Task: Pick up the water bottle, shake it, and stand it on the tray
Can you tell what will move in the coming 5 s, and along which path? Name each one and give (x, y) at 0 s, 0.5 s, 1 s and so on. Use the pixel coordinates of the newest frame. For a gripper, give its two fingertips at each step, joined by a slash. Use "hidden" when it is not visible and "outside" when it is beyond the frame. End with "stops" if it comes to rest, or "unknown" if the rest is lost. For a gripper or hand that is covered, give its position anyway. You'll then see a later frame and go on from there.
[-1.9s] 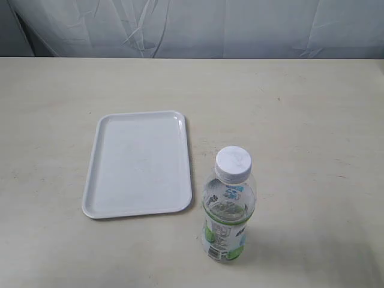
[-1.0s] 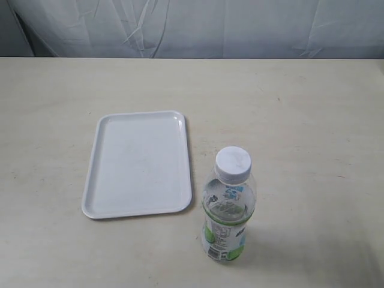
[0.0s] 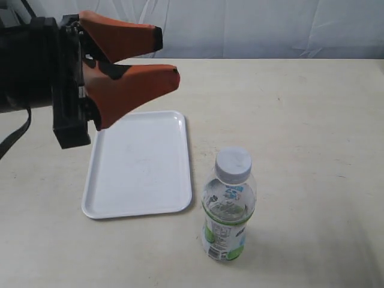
clear water bottle with white cap: (228, 206) (228, 206) (228, 206) (228, 206) (228, 206) (229, 205) (228, 195) (227, 154) (185, 117) (141, 78) (120, 60)
robot's left gripper: (166, 37)/(181, 76) (205, 51)/(226, 115) (234, 98)/(255, 154) (248, 122)/(268, 183) (248, 147)/(266, 205) (244, 175)/(261, 227) (246, 181)/(258, 214) (242, 155)/(259, 182) (159, 19)/(195, 34) (139, 55)/(175, 66) (145, 34)/(182, 42)

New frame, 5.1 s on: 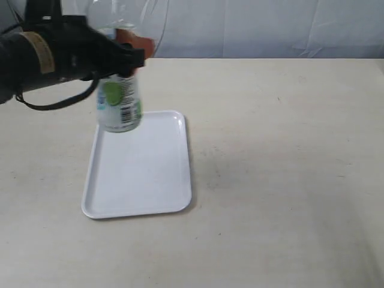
clear water bottle with white cap: (115, 56) (114, 54) (113, 52) (137, 78) (152, 99) (143, 103) (143, 109) (143, 111) (149, 114) stops
robot's left gripper: (107, 44)/(145, 45) (112, 49)/(151, 56) (97, 43)/(136, 47) (141, 68)/(173, 78) (155, 85)/(184, 101) (143, 91)/(173, 99) (142, 100)/(172, 108) (139, 100)/(169, 106) (151, 102)/(180, 111) (144, 98)/(185, 113) (142, 83)/(184, 101)

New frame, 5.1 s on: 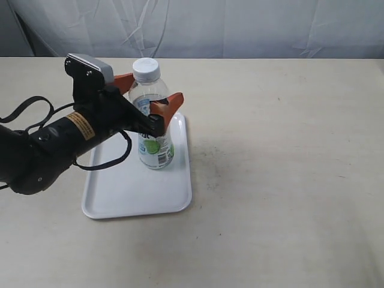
robot's left gripper: (140, 78)/(182, 96) (132, 50)/(178, 71) (113, 28)/(133, 39) (54, 48)/(54, 49) outside outside outside outside outside outside outside

